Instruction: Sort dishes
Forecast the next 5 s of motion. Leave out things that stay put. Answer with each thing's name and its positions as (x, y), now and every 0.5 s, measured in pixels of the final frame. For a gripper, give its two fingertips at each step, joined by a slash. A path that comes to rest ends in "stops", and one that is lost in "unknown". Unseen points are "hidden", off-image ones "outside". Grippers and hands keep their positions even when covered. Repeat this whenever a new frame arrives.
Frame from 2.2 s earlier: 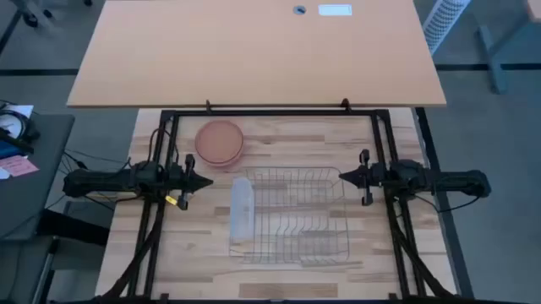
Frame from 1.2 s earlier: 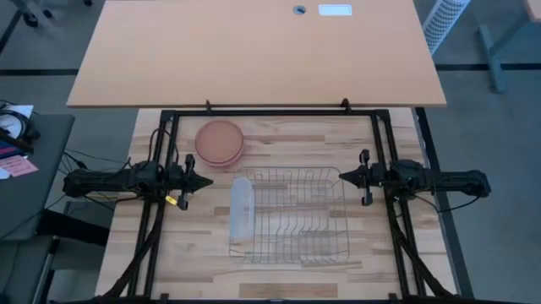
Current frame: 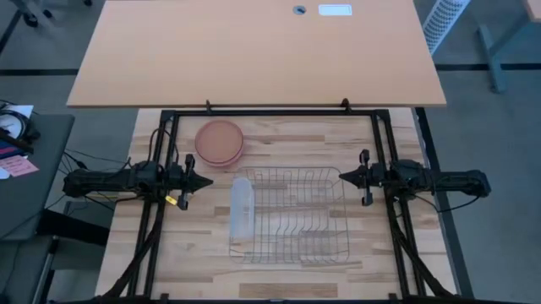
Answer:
robot's left gripper: (213, 183)/(213, 183) (213, 183)/(213, 183) (213, 183)/(213, 183) (213, 182)/(213, 182) (212, 176)/(212, 176) (212, 176)/(212, 176) (211, 170)/(211, 170) (206, 143)/(208, 147) (202, 123)/(208, 131) (193, 123)/(202, 131) (192, 123)/(202, 131)
robot's right gripper: (339, 175)/(339, 175) (346, 164)/(346, 164) (365, 121)/(365, 121) (341, 75)/(341, 75) (286, 97)/(287, 96) (266, 111)/(266, 111) (255, 117)/(255, 117) (259, 122)/(259, 122) (279, 125)/(279, 125) stops

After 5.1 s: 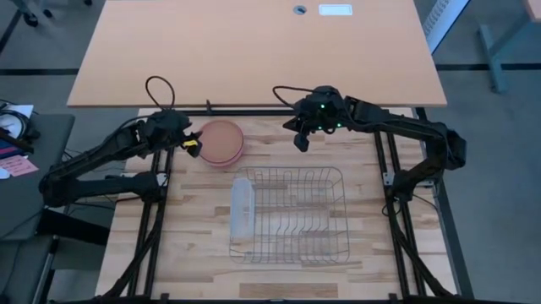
salmon plate: (219, 141) (219, 141) (219, 141) (220, 141) (220, 141) (220, 141) (220, 141) (224, 141) (228, 142) (233, 143) (239, 143)
dark magenta plate: (219, 143) (219, 143) (219, 143) (220, 143) (220, 143) (220, 143) (220, 143) (225, 143) (229, 143) (233, 144) (239, 144)
light pink plate: (220, 146) (220, 146) (220, 146) (221, 146) (221, 146) (221, 146) (221, 146) (226, 146) (229, 147) (234, 147) (240, 148)
light pink plate: (220, 144) (220, 144) (220, 144) (221, 144) (221, 144) (221, 144) (221, 144) (225, 144) (229, 145) (234, 145) (240, 146)
robot's left gripper: (192, 124)/(201, 132) (193, 131)/(202, 138) (187, 141)/(199, 150) (191, 138)/(204, 147) (187, 139)/(200, 148) (191, 133)/(204, 140) (195, 137)/(209, 144) (203, 139)/(216, 145) (205, 142)/(216, 145) (212, 139)/(223, 142) (216, 139)/(227, 143)
robot's right gripper: (282, 125)/(282, 125) (282, 126)/(282, 125) (283, 130)/(283, 127) (282, 133)/(283, 130) (285, 136)/(286, 133) (286, 139)/(287, 136) (283, 136)/(283, 133) (283, 136)/(284, 133) (283, 138)/(284, 134) (283, 138)/(284, 135) (284, 142)/(285, 139)

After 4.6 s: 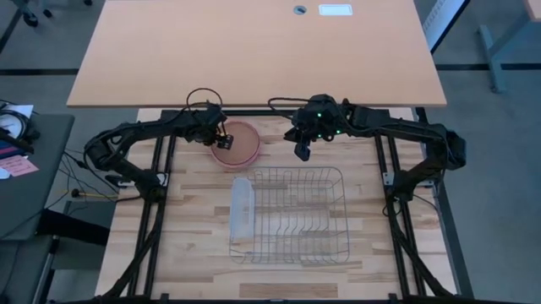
salmon plate: (235, 143) (240, 144) (243, 144) (247, 142) stops
dark magenta plate: (235, 144) (240, 144) (243, 144) (247, 143) stops
light pink plate: (236, 147) (241, 148) (243, 148) (247, 146) stops
light pink plate: (236, 145) (241, 146) (243, 146) (247, 145) stops
robot's left gripper: (214, 139)/(225, 142) (214, 140)/(225, 144) (221, 136)/(231, 140) (235, 137)/(244, 142) (241, 131)/(250, 137) (229, 118)/(238, 127) stops
robot's right gripper: (283, 138)/(284, 135) (284, 144)/(285, 141) (283, 149)/(284, 146) (283, 149)/(284, 146) (283, 139)/(284, 136) (263, 118)/(265, 115) (261, 126)/(268, 119) (264, 135)/(272, 127) (266, 139)/(273, 133) (270, 138)/(274, 134) (271, 138)/(273, 136)

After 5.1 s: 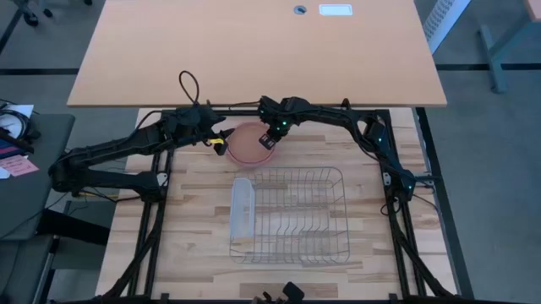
salmon plate: (251, 144) (252, 145) (252, 146) (252, 147) (257, 157) (258, 153) (260, 143) (265, 138) (270, 133) (269, 133) (260, 142)
dark magenta plate: (251, 144) (252, 146) (252, 147) (252, 148) (257, 158) (258, 155) (260, 145) (265, 140) (270, 134) (269, 135) (260, 144)
light pink plate: (251, 147) (252, 148) (252, 149) (252, 151) (257, 160) (259, 164) (259, 164) (259, 163) (259, 163) (257, 163) (252, 162)
light pink plate: (251, 146) (252, 147) (252, 149) (252, 150) (257, 160) (258, 157) (260, 148) (265, 143) (270, 138) stops
robot's left gripper: (226, 118)/(234, 128) (225, 119)/(233, 129) (225, 119)/(233, 130) (225, 119)/(233, 130) (225, 119)/(233, 130) (223, 118)/(231, 129) (218, 119)/(226, 127) (223, 131)/(230, 139) (231, 152)/(237, 158) (232, 152)/(239, 158) (225, 151)/(232, 157)
robot's right gripper: (271, 138)/(273, 136) (271, 137)/(273, 136) (268, 145)/(278, 136) (270, 147)/(276, 140) (273, 142)/(273, 141) (270, 131)/(270, 131) (270, 124)/(271, 123) (279, 114)/(280, 113) (282, 111)/(283, 111) (279, 112)/(280, 112) (268, 124)/(268, 124)

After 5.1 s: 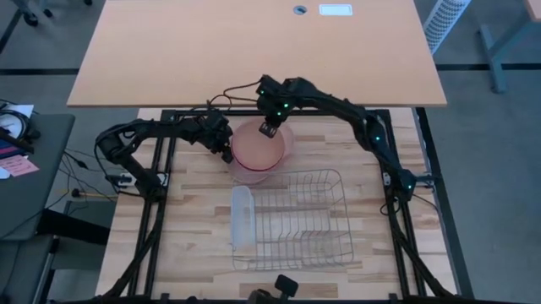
salmon plate: (258, 144) (257, 135) (275, 127) (277, 128) (279, 137) stops
dark magenta plate: (258, 146) (257, 137) (274, 130) (276, 131) (276, 139) stops
robot's left gripper: (225, 151)/(232, 157) (224, 149)/(231, 156) (223, 142)/(229, 149) (236, 129)/(239, 141) (249, 138)/(245, 150) (258, 137)/(253, 147) (258, 140)/(254, 146) (255, 144)/(252, 148) (254, 145)/(254, 146) (249, 150)/(249, 150) (231, 166)/(231, 166)
robot's right gripper: (267, 125)/(268, 124) (272, 110)/(273, 110) (285, 106)/(285, 105) (288, 111)/(288, 111) (287, 114)/(287, 113) (287, 113)/(287, 113) stops

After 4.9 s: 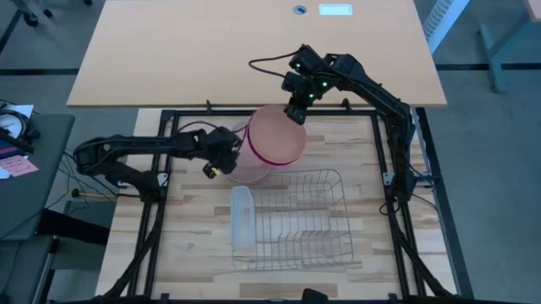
salmon plate: (278, 134) (276, 133) (271, 135) (264, 136) (255, 135) (250, 132) (249, 132) (248, 134) (246, 138) (247, 144) (242, 156)
dark magenta plate: (276, 138) (274, 136) (268, 138) (262, 140) (253, 138) (248, 134) (245, 135) (243, 136) (241, 139) (242, 144) (238, 153)
light pink plate: (262, 144) (257, 151) (253, 154) stops
robot's left gripper: (232, 163)/(232, 163) (232, 172)/(231, 173) (232, 165)/(229, 169) (225, 154)/(224, 161) (218, 139)/(221, 146) (224, 144)/(228, 152) (226, 142)/(232, 150) (225, 140)/(229, 144) (225, 144)/(227, 146) (225, 147)/(227, 150) (220, 151)/(221, 153)
robot's right gripper: (285, 110)/(285, 109) (284, 110)/(284, 109) (278, 111)/(278, 111) (271, 106)/(272, 106) (262, 114)/(262, 113) (259, 111)/(260, 110) (258, 112)/(258, 112) (257, 114)/(257, 114) (256, 120)/(257, 118) (257, 130)/(258, 127) (255, 137)/(257, 134)

